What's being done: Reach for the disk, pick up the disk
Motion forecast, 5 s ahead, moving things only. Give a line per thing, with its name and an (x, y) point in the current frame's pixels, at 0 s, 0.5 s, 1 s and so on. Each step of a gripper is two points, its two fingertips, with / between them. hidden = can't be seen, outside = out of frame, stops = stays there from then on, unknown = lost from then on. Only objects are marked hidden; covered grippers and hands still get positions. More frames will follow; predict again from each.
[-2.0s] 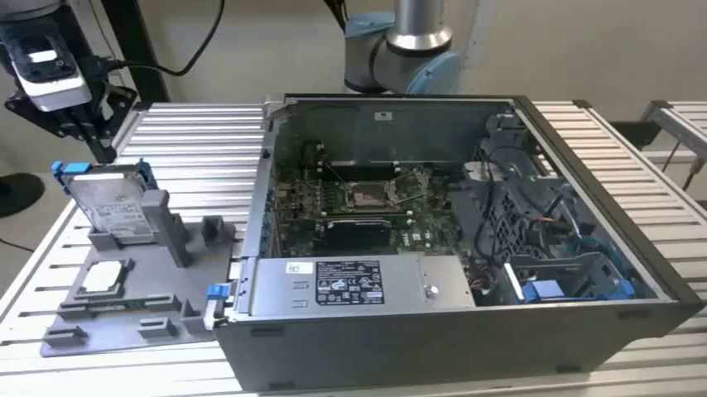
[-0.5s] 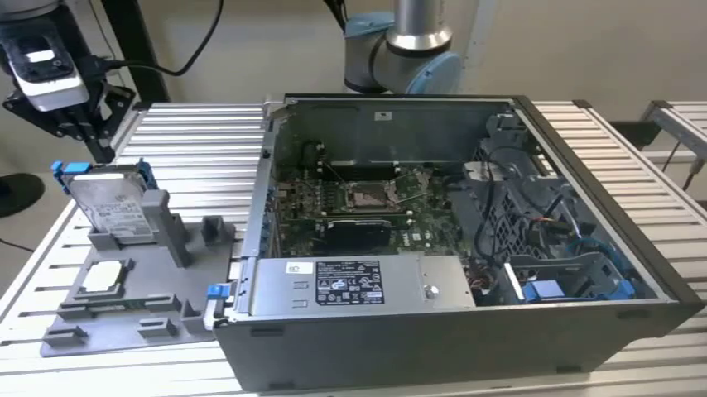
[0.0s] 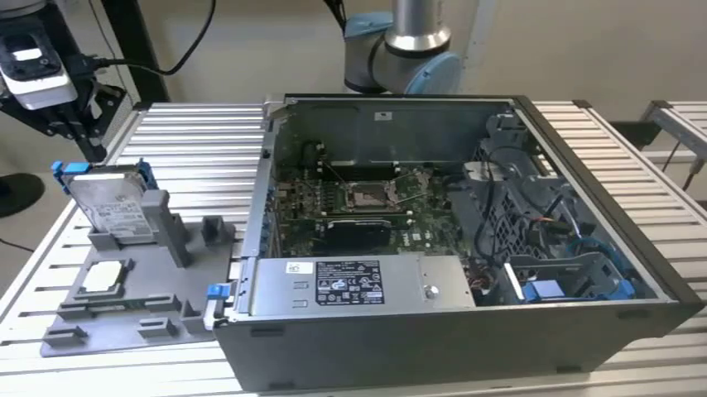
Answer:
black two-finger gripper: (94, 161)/(103, 158) (85, 160)/(94, 157) (78, 159)/(87, 156) (72, 159)/(81, 156) stops

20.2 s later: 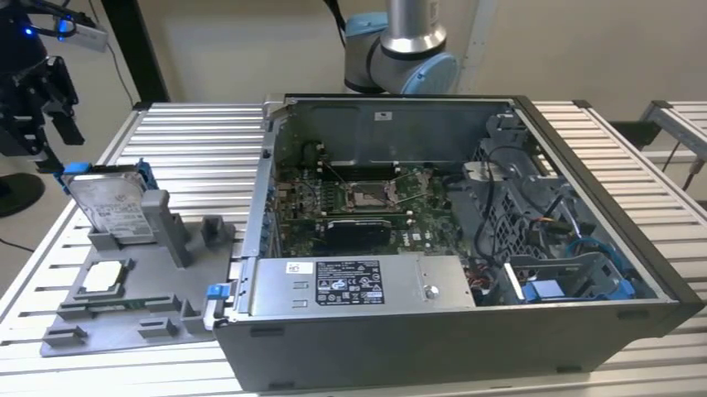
black two-finger gripper: (52, 172)/(75, 143) (53, 173)/(76, 144) (56, 178)/(79, 149) (60, 183)/(82, 154) (64, 189)/(85, 160) (68, 193)/(89, 165) (72, 198)/(93, 171) (77, 203)/(97, 175) (81, 208)/(100, 180) (85, 213)/(104, 185) (89, 217)/(108, 190)

